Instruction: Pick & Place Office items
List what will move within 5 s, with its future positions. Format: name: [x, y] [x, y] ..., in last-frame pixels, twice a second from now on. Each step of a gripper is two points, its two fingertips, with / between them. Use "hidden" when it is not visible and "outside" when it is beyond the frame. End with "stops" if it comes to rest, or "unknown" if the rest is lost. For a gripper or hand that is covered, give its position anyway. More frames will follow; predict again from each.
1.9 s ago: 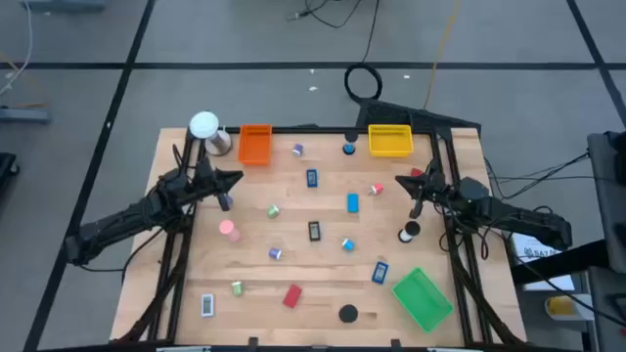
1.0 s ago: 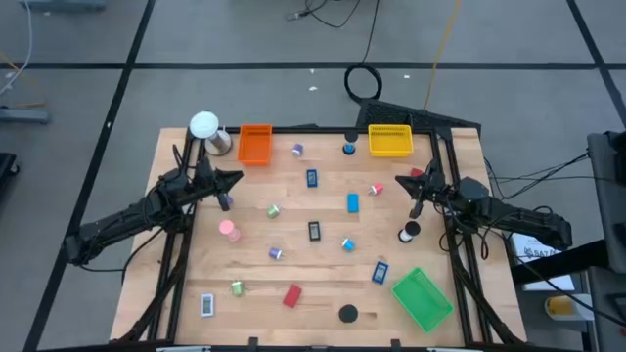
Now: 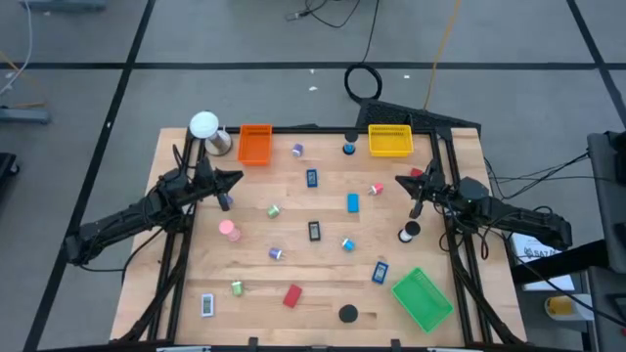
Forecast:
robot's left gripper: [243, 173]/[244, 175] [243, 173]/[244, 175] [243, 173]/[244, 175] [239, 163]/[240, 165] [231, 152]/[232, 154] [244, 156]/[245, 158] [264, 161]/[264, 161] [283, 164]/[284, 165] [296, 183]/[296, 183] [297, 189]/[298, 191] [310, 187]/[311, 188]

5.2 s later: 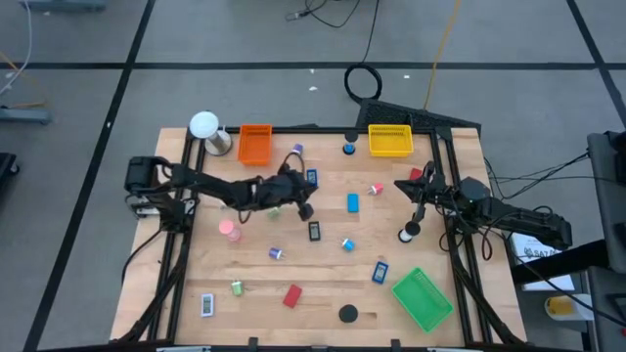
dark blue eraser: [312, 178] [312, 178] [312, 178] hidden hidden hidden hidden [246, 155] hidden hidden [247, 156]
robot's left gripper: [317, 185]/[319, 188] [312, 180]/[320, 188] [308, 173]/[322, 183] [300, 171]/[315, 180] [304, 175]/[310, 181] [288, 167]/[294, 173] [260, 154]/[267, 159] [250, 135]/[253, 136] [251, 146]/[252, 147] [253, 143]/[253, 143] [275, 159]/[276, 159]

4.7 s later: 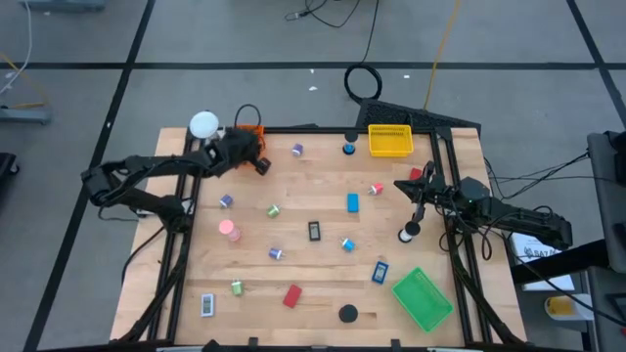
pink and white stamp: [376, 189] [376, 189] [376, 189] [376, 189] hidden hidden hidden hidden hidden [329, 182] [323, 184]
robot's left gripper: [263, 146]/[264, 147] [279, 166]/[280, 168] [282, 173]/[283, 175] stops
robot's right gripper: [392, 187]/[392, 187] [392, 187]/[392, 187] [392, 187]/[392, 187] [399, 177]/[399, 177] [378, 173]/[378, 173] [370, 187]/[373, 182] [373, 197]/[373, 183] [375, 196]/[374, 184] [374, 192]/[374, 185] [329, 183]/[331, 176] [315, 191]/[317, 184]

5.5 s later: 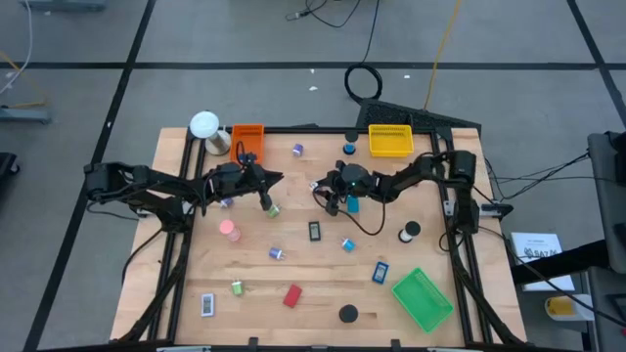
robot's right gripper: [313, 191]/[315, 184] [314, 193]/[317, 185] [321, 190]/[325, 179] [333, 176]/[336, 169] [323, 181]/[325, 177] [317, 182]/[327, 172] [316, 191]/[325, 182] [319, 190]/[324, 185] [342, 204]/[346, 197] [376, 246]/[382, 239] [402, 298]/[409, 292]

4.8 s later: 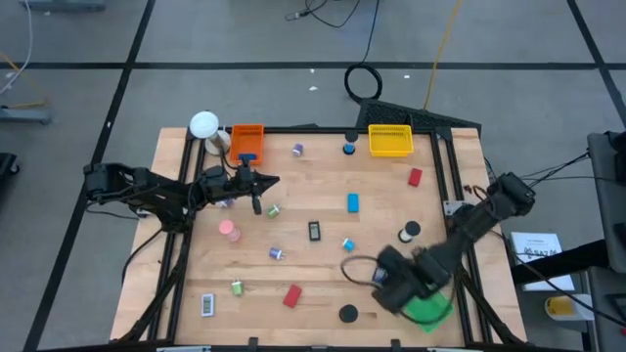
robot's right gripper: [392, 284]/[399, 278] [413, 299]/[420, 294] [421, 310]/[428, 306] [421, 314]/[428, 310] [420, 315]/[429, 309] [424, 313]/[430, 308] [425, 311]/[430, 308] [426, 314]/[432, 309] [432, 310]/[433, 309] [438, 312]/[438, 311] [434, 316]/[434, 316]

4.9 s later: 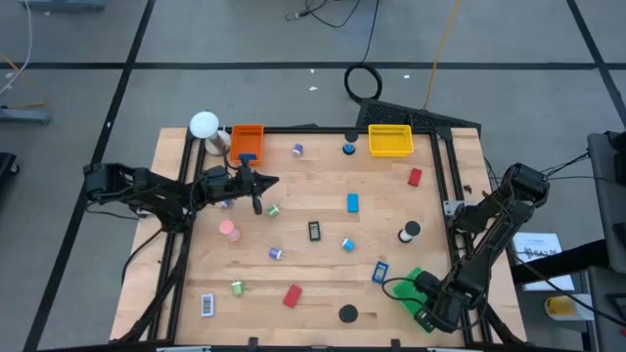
robot's right gripper: [436, 315]/[436, 314] [434, 315]/[434, 315] [412, 286]/[412, 286] [374, 242]/[374, 242] [358, 209]/[358, 208] [351, 181]/[353, 177] [342, 166]/[346, 161] [357, 147]/[358, 146] [347, 136]/[354, 131] [345, 138]/[358, 130] [342, 142]/[353, 134]

